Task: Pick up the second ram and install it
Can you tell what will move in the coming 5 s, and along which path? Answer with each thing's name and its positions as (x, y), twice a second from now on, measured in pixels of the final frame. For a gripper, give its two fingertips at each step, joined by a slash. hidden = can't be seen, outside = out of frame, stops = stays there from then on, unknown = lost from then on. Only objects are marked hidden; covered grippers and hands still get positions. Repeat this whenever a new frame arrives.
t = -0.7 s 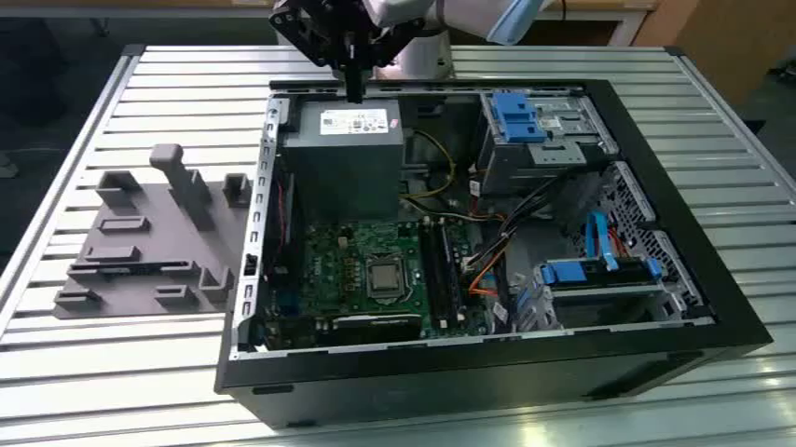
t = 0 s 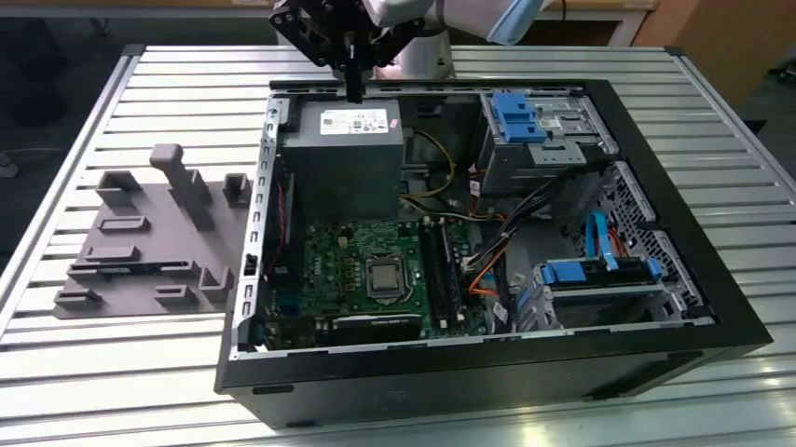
gripper: (358, 105)/(357, 105) (357, 105)/(356, 105) (354, 105)/(353, 105) (343, 106)/(342, 106) (338, 106)/(337, 106) (333, 106)/(333, 106) (327, 106)/(327, 106) (317, 106)/(317, 106) (304, 107)/(303, 107) (293, 107)/(292, 107) (281, 108)/(281, 108)

